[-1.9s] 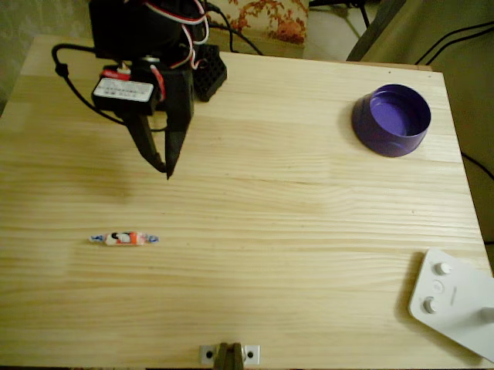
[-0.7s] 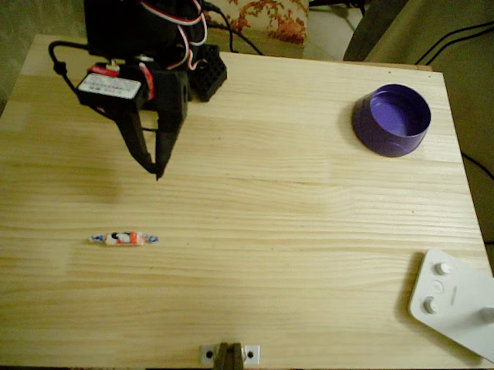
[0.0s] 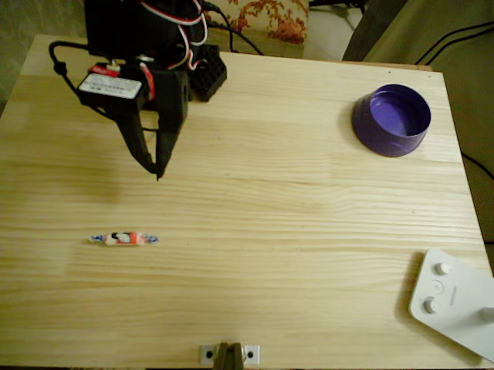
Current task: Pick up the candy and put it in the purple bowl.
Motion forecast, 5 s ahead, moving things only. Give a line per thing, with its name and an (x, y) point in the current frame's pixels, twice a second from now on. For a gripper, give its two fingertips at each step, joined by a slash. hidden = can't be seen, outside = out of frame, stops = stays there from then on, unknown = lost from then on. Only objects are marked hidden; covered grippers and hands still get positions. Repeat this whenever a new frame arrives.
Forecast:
gripper: (157, 177)/(157, 177) (157, 177)/(157, 177) (157, 177)/(157, 177) (153, 176)/(153, 176) (113, 161)/(113, 161) (39, 199)/(39, 199) (78, 209)/(78, 209) (110, 206)/(110, 206) (114, 215)/(103, 237) (113, 204)/(97, 244) (121, 218)/(107, 254)

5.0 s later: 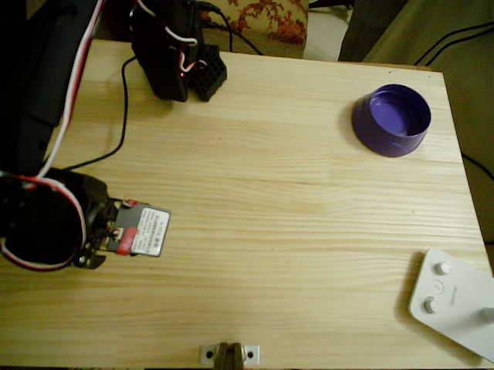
wrapped candy: hidden hidden hidden hidden hidden hidden (203, 169) (287, 114) (363, 78) (389, 84) (415, 90)
gripper: (121, 218)/(107, 254) (125, 221)/(111, 256) (132, 220)/(120, 251) (129, 232)/(122, 247) (128, 232)/(122, 244) (138, 218)/(130, 229) (194, 174)/(185, 184) (280, 120)/(279, 130) (364, 82)/(364, 92) (432, 61)/(432, 70) (418, 90)/(418, 98)

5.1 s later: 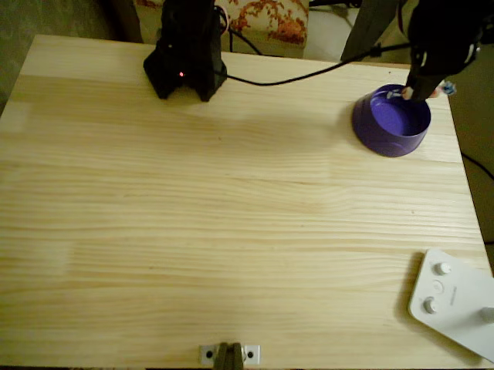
wrapped candy: (421, 92) (411, 101) (402, 111) (396, 116) stops
gripper: (413, 93)/(413, 101) (399, 99)/(399, 107) (399, 100)/(399, 112) (396, 101)/(397, 114) (406, 88)/(406, 88) (369, 85)/(369, 85) (246, 137)/(246, 137) (153, 163)/(153, 163) (161, 182)/(161, 182) stops

